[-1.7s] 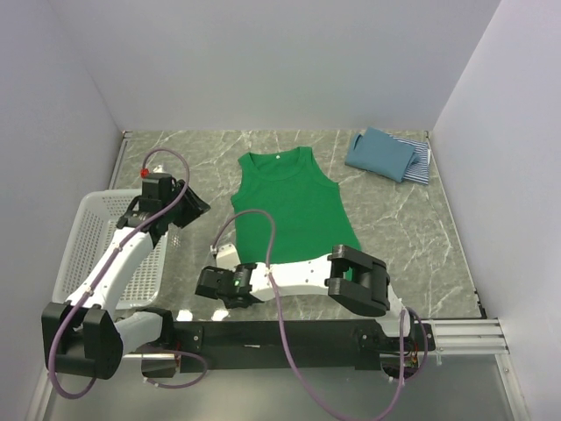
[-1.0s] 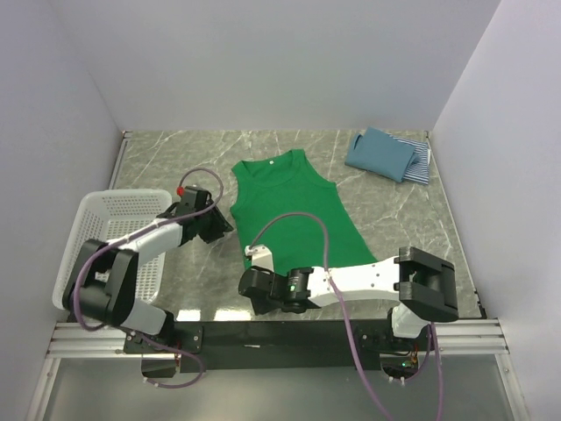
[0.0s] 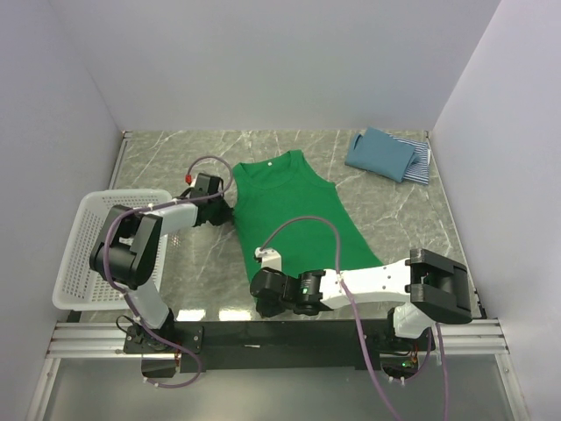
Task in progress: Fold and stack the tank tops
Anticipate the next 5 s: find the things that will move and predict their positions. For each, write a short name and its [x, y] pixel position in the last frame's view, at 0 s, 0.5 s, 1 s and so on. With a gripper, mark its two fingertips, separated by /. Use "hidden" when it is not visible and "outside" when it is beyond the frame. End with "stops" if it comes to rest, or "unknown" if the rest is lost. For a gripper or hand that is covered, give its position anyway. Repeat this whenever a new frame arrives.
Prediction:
green tank top: [300, 222] [274, 233] [272, 235] [278, 236] [280, 237] [280, 237] [280, 237] [279, 237] stops
robot's left gripper: [232, 217]/[233, 216] [205, 220]/[205, 220] [210, 208]/[210, 208] [240, 202]/[241, 202] [250, 205]/[250, 205] [248, 206]/[255, 202] [234, 191]/[240, 187] [223, 187]/[227, 184] [221, 171]/[225, 168] [219, 162]/[224, 159] [235, 172]/[239, 169]
robot's right gripper: [258, 308]/[258, 308] [230, 319]/[230, 319] [245, 306]/[245, 306] [270, 303]/[270, 303] [283, 305]/[283, 305] [285, 305]/[285, 305] [290, 284]/[301, 283] [300, 282]/[312, 281] [312, 268]/[325, 269] [329, 261]/[342, 265] [330, 271]/[344, 276]

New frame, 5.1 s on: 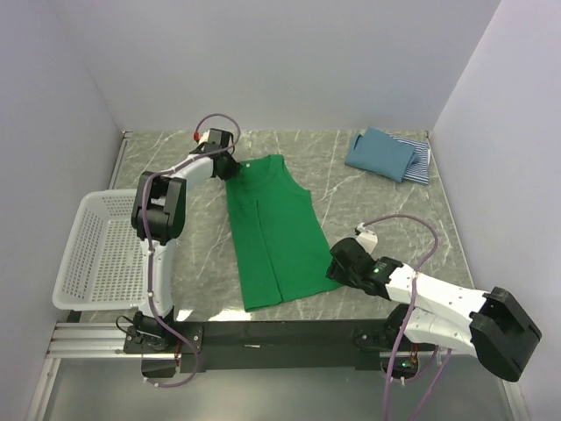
green tank top: [277, 233] [272, 229] [267, 224] [267, 224] [267, 224] [271, 225] [277, 228] stops
robot's left gripper: [233, 175]/[237, 171] [224, 162]/[229, 158] [227, 152]/[236, 146] [262, 205]/[270, 201] [264, 254]/[272, 251] [275, 270]/[284, 268] [303, 294]/[312, 295] [306, 306]/[317, 309] [308, 302]/[318, 305] [307, 302]/[311, 303] [304, 307]/[304, 307]
robot's right gripper: [328, 271]/[342, 276] [313, 285]/[325, 290] [329, 238]/[343, 245] [305, 191]/[314, 194] [300, 192]/[310, 195] [305, 192]/[305, 192] [325, 208]/[325, 208] [326, 208]/[329, 210] [326, 209]/[329, 211] stops

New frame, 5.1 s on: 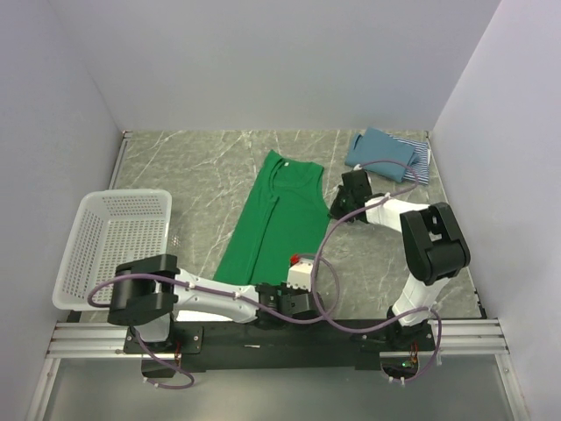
robot's left gripper: [306, 309]/[306, 309] [309, 312]/[309, 312] [280, 305]/[280, 305] [260, 304]/[260, 304] [253, 304]/[253, 304] [249, 302]/[250, 301] [246, 300]/[253, 298] [250, 287]/[257, 285] [251, 286]/[259, 285] [248, 289]/[249, 288] [249, 289]/[250, 289]
robot's right gripper: [331, 215]/[331, 215] [337, 219]/[337, 219] [315, 203]/[315, 203] [294, 204]/[294, 204] [288, 200]/[288, 200] [287, 204]/[287, 204] [282, 200]/[291, 200] [280, 197]/[287, 197] [287, 245]/[294, 245] [271, 289]/[282, 286] [270, 301]/[278, 298]

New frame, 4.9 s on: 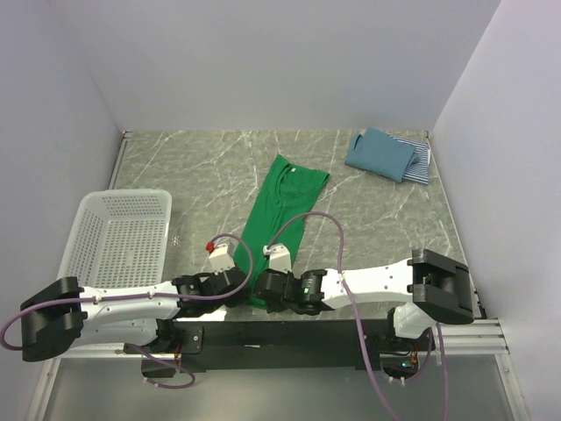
green tank top: [277, 233] [277, 235] [279, 240] [277, 241] [277, 241] [277, 241] [279, 242] [284, 243] stops
robot's left gripper: [249, 289]/[249, 289] [252, 291]/[253, 290] [253, 295]/[254, 295] [250, 280]/[259, 279] [275, 294]/[277, 294] [280, 305]/[282, 306] [283, 307]/[284, 307] [286, 311]/[287, 311] [287, 313]/[289, 313] [285, 313]/[287, 314] [282, 311]/[284, 311]
robot's right gripper: [267, 300]/[279, 296] [279, 306]/[279, 306] [279, 314]/[279, 314] [288, 260]/[304, 261] [328, 180]/[339, 184] [326, 180]/[335, 183] [327, 184]/[331, 186] [336, 176]/[336, 176] [334, 182]/[335, 182] [334, 175]/[344, 176] [309, 198]/[318, 198]

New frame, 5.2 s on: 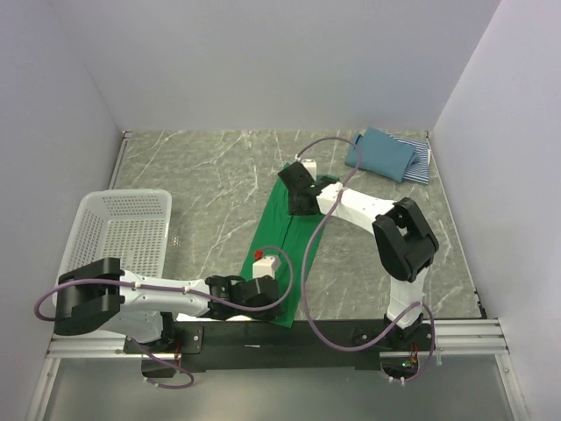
robot's left gripper: [279, 312]/[281, 312] [279, 312]/[280, 313] [278, 313]/[279, 313] [277, 314]/[279, 314] [277, 314]/[279, 314] [278, 314]/[279, 314] [277, 313]/[279, 313] [263, 300]/[271, 300] [255, 303]/[265, 304] [257, 303]/[261, 303] [264, 303]/[264, 303]

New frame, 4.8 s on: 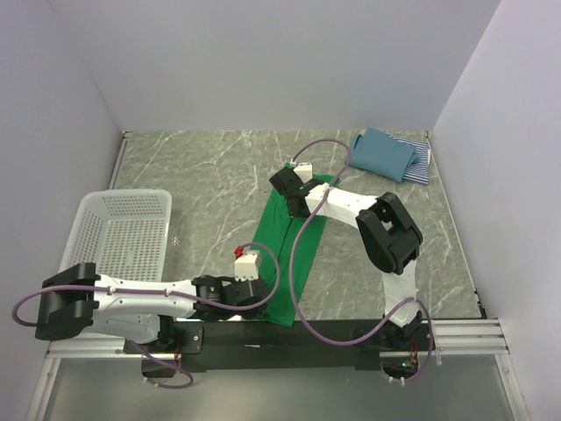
robot's left gripper: [262, 303]/[262, 303] [265, 306]/[265, 306] [261, 307]/[261, 307] [251, 307]/[259, 307] [226, 303]/[246, 296] [220, 307]/[239, 297] [230, 300]/[238, 295] [238, 301]/[238, 301] [249, 310]/[259, 307] [248, 316]/[258, 313] [258, 319]/[258, 319]
robot's right gripper: [304, 212]/[304, 212] [305, 211]/[305, 211] [300, 208]/[300, 208] [294, 209]/[305, 209] [296, 249]/[309, 249] [290, 307]/[303, 308] [282, 315]/[293, 319] [292, 321]/[292, 321] [317, 321]/[317, 321] [321, 324]/[321, 324] [323, 323]/[323, 323]

